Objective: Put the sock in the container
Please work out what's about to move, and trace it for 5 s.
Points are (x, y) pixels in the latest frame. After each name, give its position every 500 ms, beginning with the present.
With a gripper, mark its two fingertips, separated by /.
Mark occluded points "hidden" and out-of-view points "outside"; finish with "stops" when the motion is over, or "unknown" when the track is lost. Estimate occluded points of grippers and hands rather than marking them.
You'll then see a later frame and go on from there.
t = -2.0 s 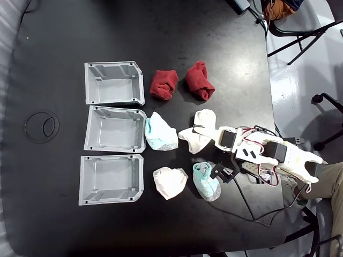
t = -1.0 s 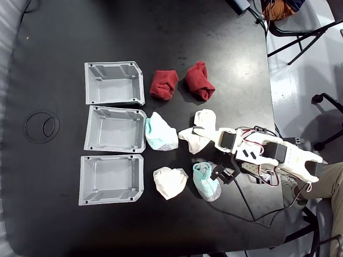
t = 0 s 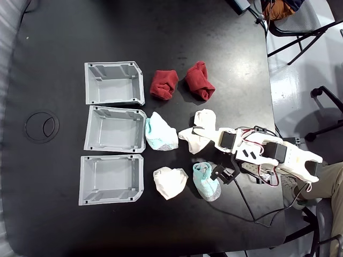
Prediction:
gripper: (194, 130)/(194, 130) (195, 132)/(195, 132) (214, 152)/(214, 151) (228, 135)/(228, 135) (233, 90)/(233, 90) (213, 69)/(213, 69) (206, 56)/(206, 56) (199, 56)/(199, 56) (202, 66)/(207, 49) (202, 75)/(206, 56) (202, 77)/(205, 60)

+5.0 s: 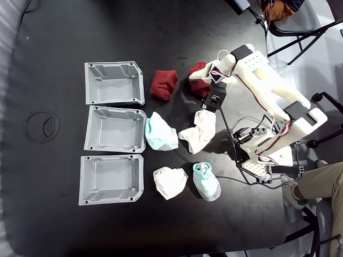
red sock: (201, 80) (203, 79) (204, 80) (200, 71) (165, 100) (130, 137) (108, 158) (105, 174) (103, 172) (106, 166) (108, 170)
gripper: (202, 77)/(205, 60) (200, 77)/(201, 71) (199, 77)/(200, 74) (191, 68)/(191, 65) (157, 104)/(157, 101) (129, 162)/(128, 159) (108, 180)/(107, 177) (108, 199)/(107, 197) (103, 188)/(102, 185) (106, 185)/(105, 183) (106, 185)/(101, 177)

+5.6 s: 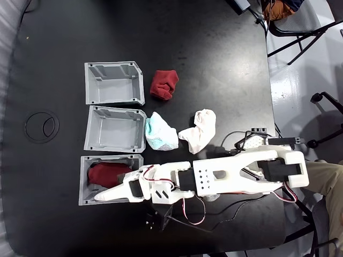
gripper: (106, 190)/(96, 173) (123, 179)/(122, 176) (186, 139)/(186, 139) (248, 141)/(248, 141) (228, 139)/(228, 139) (198, 135)/(198, 135) stops

